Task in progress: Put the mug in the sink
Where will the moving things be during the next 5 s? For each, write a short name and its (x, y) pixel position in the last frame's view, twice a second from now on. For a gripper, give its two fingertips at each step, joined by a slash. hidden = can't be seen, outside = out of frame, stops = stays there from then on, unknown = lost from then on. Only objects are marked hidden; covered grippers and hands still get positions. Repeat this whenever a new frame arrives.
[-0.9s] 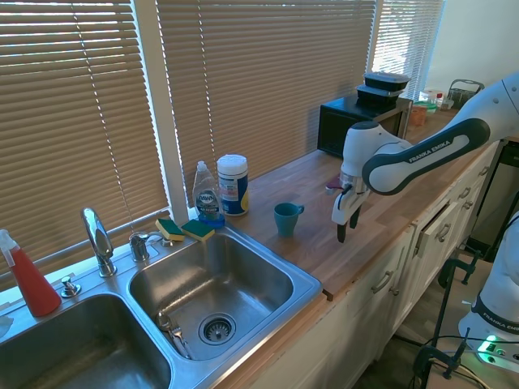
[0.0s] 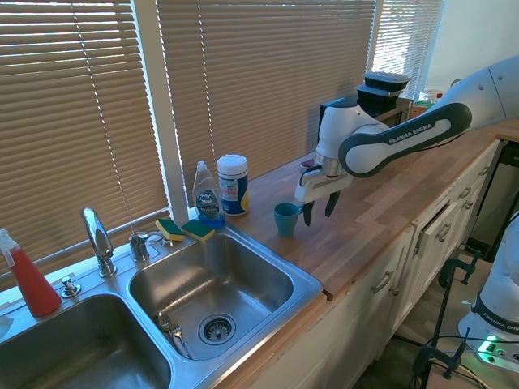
teal mug: (286, 219) (286, 219) (286, 219) (285, 219) (285, 219) (285, 219) (281, 219) (273, 214) (236, 222) (211, 255) (199, 282)
gripper: (329, 215)/(311, 224) (308, 205)/(284, 208) (305, 204)/(280, 204) (303, 214)/(279, 214) (302, 221)/(279, 222) (299, 222)/(282, 222) (293, 223)/(287, 223) (284, 218)/(284, 218) (249, 219)/(249, 219) (214, 259)/(214, 259) (209, 281)/(209, 281)

